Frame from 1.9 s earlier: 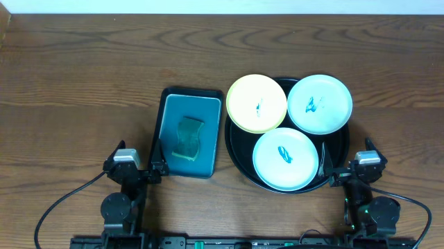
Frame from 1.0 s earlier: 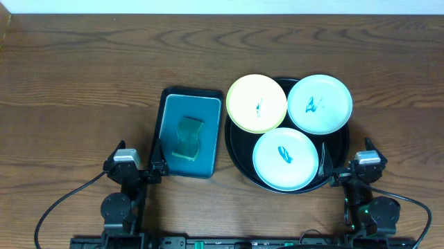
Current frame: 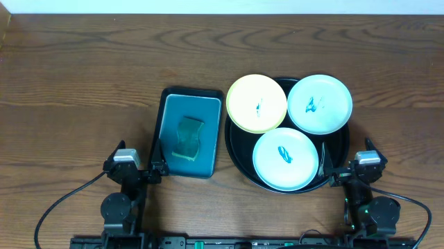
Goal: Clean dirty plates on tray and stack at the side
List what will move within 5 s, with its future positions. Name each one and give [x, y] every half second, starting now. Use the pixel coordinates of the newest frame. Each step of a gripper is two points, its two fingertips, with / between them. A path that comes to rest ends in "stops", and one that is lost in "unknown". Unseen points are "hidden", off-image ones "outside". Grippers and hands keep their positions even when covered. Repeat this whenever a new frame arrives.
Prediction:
robot's left gripper: [125, 142]/[158, 140] [125, 142]/[158, 140] [125, 142]/[158, 140] [125, 142]/[158, 140] [125, 142]/[158, 140] [126, 143]/[157, 140] [128, 148]/[159, 143] [134, 144]/[166, 138] [134, 139]/[166, 131] [136, 129]/[168, 123] [167, 132]/[194, 136]
robot's right gripper: [324, 143]/[363, 139] [324, 143]/[363, 139] [324, 143]/[363, 139] [324, 143]/[363, 139] [324, 143]/[363, 139] [324, 142]/[362, 139] [320, 149]/[354, 150] [319, 150]/[353, 153] [318, 145]/[352, 148] stops

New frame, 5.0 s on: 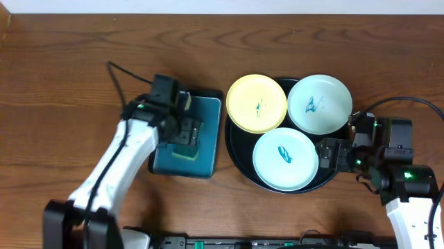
robot's left gripper: [167, 132]/[194, 136] [175, 136]/[200, 140] [177, 138]/[199, 140] [178, 137]/[199, 137] [184, 137]/[193, 137] [186, 140]/[188, 140] [187, 128]/[189, 128] [180, 137]/[197, 137] stops

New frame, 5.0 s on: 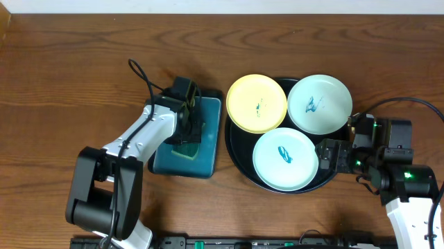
robot's left gripper: [180, 137]/[196, 137] [181, 137]/[197, 137] [184, 135]/[199, 137] [189, 137]/[192, 137] [188, 138]/[190, 138] [192, 133]/[194, 133] stops
robot's right gripper: [316, 148]/[350, 152] [316, 148]/[350, 152] [316, 149]/[350, 152] [316, 149]/[350, 153] [316, 148]/[350, 152] [312, 146]/[344, 150] [311, 147]/[336, 151] [310, 145]/[329, 149] [306, 146]/[318, 148] [311, 151]/[313, 152] [310, 152]/[310, 152]

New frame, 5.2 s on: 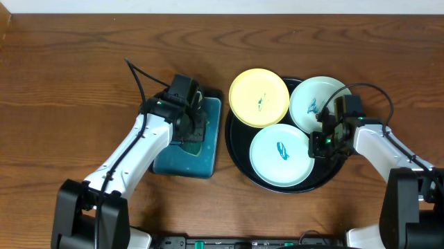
green and yellow sponge: [193, 136] [197, 118] [189, 109] [185, 103] [192, 115] [196, 126] [200, 134] [205, 138] [210, 136] [206, 127] [202, 118]
robot's left gripper: [193, 132]/[195, 132] [196, 108]/[198, 109] [188, 99]/[190, 99] [182, 102]/[184, 101] [188, 116]/[189, 115] [193, 127]/[195, 127] [197, 131]/[199, 131] [201, 140]/[203, 140] [213, 136]/[215, 136] [212, 127]/[214, 127] [203, 117]/[205, 116]

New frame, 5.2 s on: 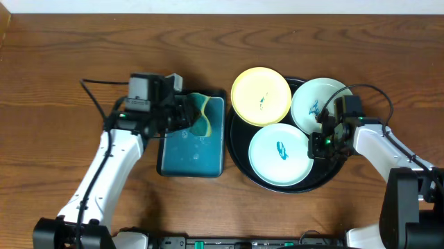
green and yellow sponge: [200, 114] [201, 115] [202, 116] [196, 115] [193, 115] [194, 117] [196, 119] [196, 119] [196, 122] [197, 124] [233, 124]
robot's left gripper: [197, 113]/[199, 113] [199, 114]/[200, 113] [199, 114]/[201, 113] [196, 114]/[197, 114] [183, 115]/[185, 114] [191, 119]/[192, 119] [189, 119]/[191, 119] [189, 119]/[191, 119] [187, 123]/[189, 123] [185, 122]/[186, 122] [231, 121]/[232, 121]

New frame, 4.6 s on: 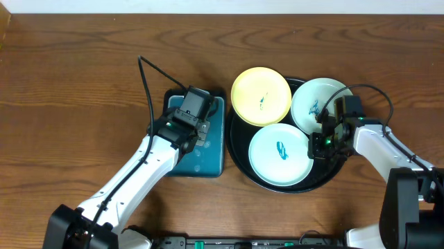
green and yellow sponge: [198, 123] [241, 124] [270, 147] [269, 146] [275, 142] [275, 147] [268, 146] [273, 140] [282, 151] [267, 147] [266, 133]
yellow plate: [261, 97] [265, 93] [269, 92] [274, 90] stops
pale green plate: [323, 108] [327, 111] [329, 114] [331, 118] stops
light blue plate: [281, 155] [278, 154] [275, 153] [272, 152] stops
robot's left gripper: [188, 122]/[190, 123] [240, 122]/[242, 123] [270, 144]/[272, 145] [271, 134]/[273, 135] [272, 135]/[273, 136] [275, 144]/[276, 144] [260, 145]/[262, 145] [274, 132]/[275, 132] [282, 147]/[283, 148] [264, 144]/[266, 144] [263, 126]/[265, 127]
robot's right gripper: [309, 154]/[309, 154] [305, 155]/[305, 155] [302, 156]/[302, 156] [299, 156]/[299, 156] stops

